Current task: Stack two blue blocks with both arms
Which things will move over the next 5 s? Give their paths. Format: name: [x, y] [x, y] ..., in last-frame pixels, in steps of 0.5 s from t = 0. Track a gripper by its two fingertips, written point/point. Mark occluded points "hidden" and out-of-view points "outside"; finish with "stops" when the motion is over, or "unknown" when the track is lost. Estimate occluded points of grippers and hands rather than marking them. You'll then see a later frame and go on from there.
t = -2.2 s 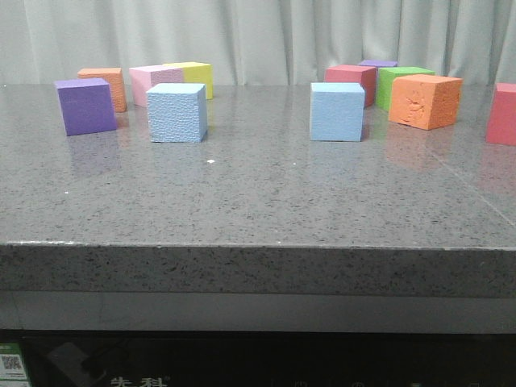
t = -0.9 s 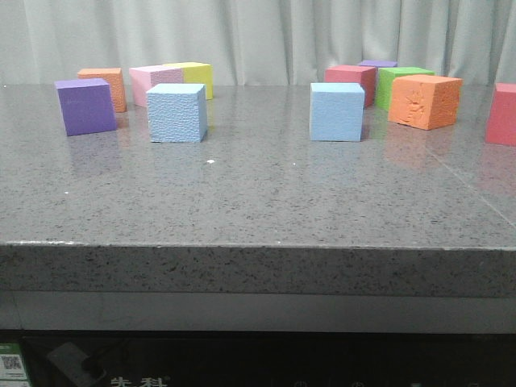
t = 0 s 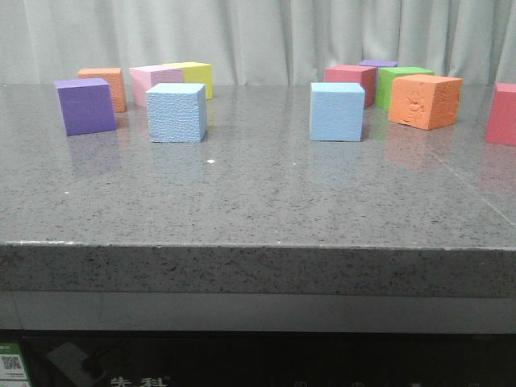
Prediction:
right gripper: outside outside outside outside outside outside outside [307, 72]/[379, 76] [299, 89]/[368, 92] [305, 98]/[369, 100] [310, 91]/[362, 91]

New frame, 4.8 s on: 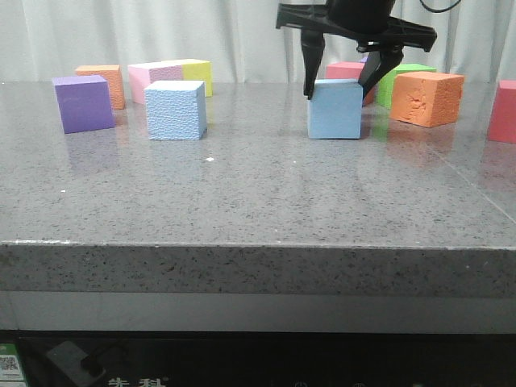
smooth blue block: [335, 109] [330, 91] [271, 97] [269, 122] [269, 129] stops
right gripper: [309, 98]/[360, 98] [303, 79]/[358, 79] [239, 81]/[301, 83] [234, 106]/[299, 111] [225, 87]/[301, 98] [232, 37]/[306, 53] [219, 0]/[284, 35] outside outside outside outside

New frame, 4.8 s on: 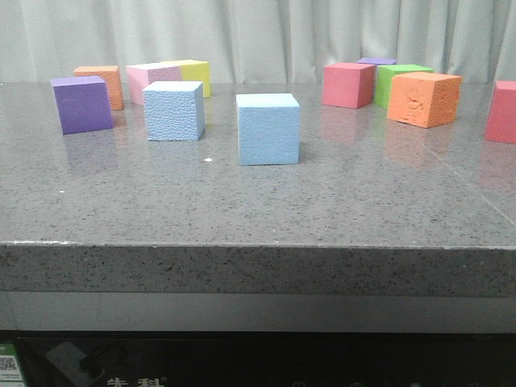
textured blue block: [176, 111] [176, 111] [176, 111] [176, 111] [176, 111] [174, 111] [167, 105] [167, 90] [200, 71] [256, 59] [279, 61]
left gripper: outside outside [100, 10]/[187, 6] [112, 48]/[195, 45] [124, 87]/[203, 84] [134, 116]/[206, 114] [135, 107]/[195, 107] [135, 91]/[194, 91] [167, 71]/[228, 73] [220, 60]/[285, 61] [242, 63]/[310, 61]

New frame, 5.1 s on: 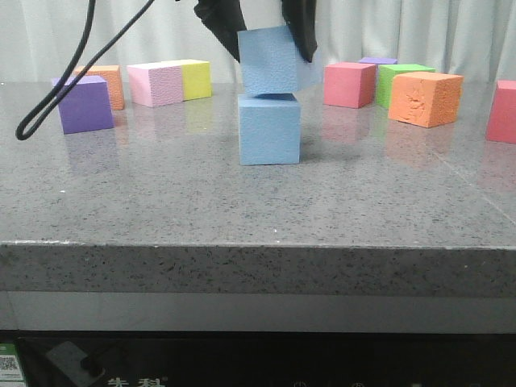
textured blue block: [279, 60] [273, 68] [270, 68] [264, 53] [263, 60] [263, 63] [264, 66] [264, 70] stops
left gripper: [242, 63]/[310, 60] [234, 71]/[304, 69] [231, 70]/[300, 70] [226, 56]/[296, 57] [225, 63]/[294, 64] [224, 63]/[295, 64] [222, 53]/[298, 52] [220, 44]/[301, 41] [217, 15]/[271, 14] outside outside

